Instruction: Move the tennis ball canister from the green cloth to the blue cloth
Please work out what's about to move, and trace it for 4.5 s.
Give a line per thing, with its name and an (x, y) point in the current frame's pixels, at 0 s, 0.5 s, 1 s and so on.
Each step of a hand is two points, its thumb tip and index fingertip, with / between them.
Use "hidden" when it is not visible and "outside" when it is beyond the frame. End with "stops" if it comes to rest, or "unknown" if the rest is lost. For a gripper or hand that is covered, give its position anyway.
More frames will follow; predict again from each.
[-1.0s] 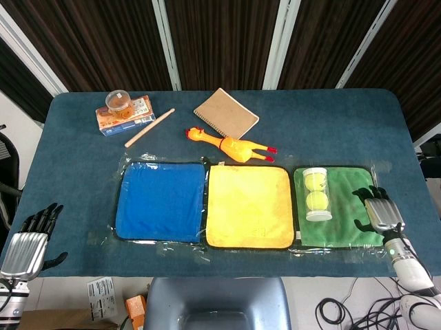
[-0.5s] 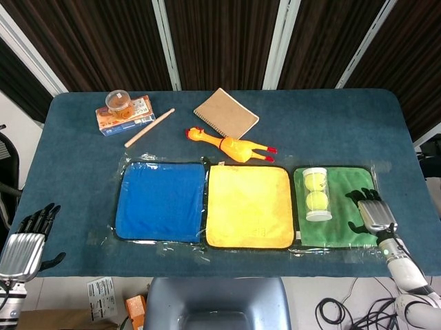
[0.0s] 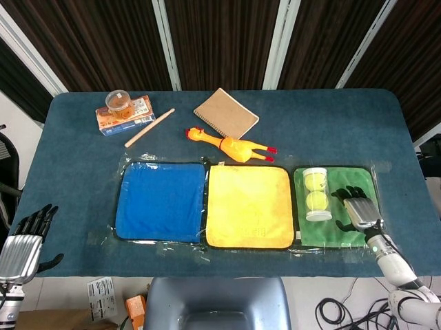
clear tennis ball canister: (317, 195) (308, 194) (290, 193) (274, 191) (258, 190) (238, 189) (217, 187) (196, 186) (186, 186) (178, 186)
left robot hand: (63, 254)/(58, 207) (63, 254)/(58, 207) (61, 255)/(55, 207) (59, 256)/(53, 208) (59, 257)/(52, 209) (55, 257)/(47, 208) (55, 259)/(47, 210) (55, 260)/(46, 211) (55, 261)/(49, 213) (55, 262)/(49, 213)
right robot hand: (336, 221)/(331, 195) (327, 220)/(320, 193) (311, 217)/(303, 189) (294, 214)/(286, 186) (278, 212)/(269, 185) (260, 210)/(249, 183) (240, 207)/(230, 181) (223, 207)/(213, 181) (213, 207)/(202, 181) (209, 208)/(196, 181)

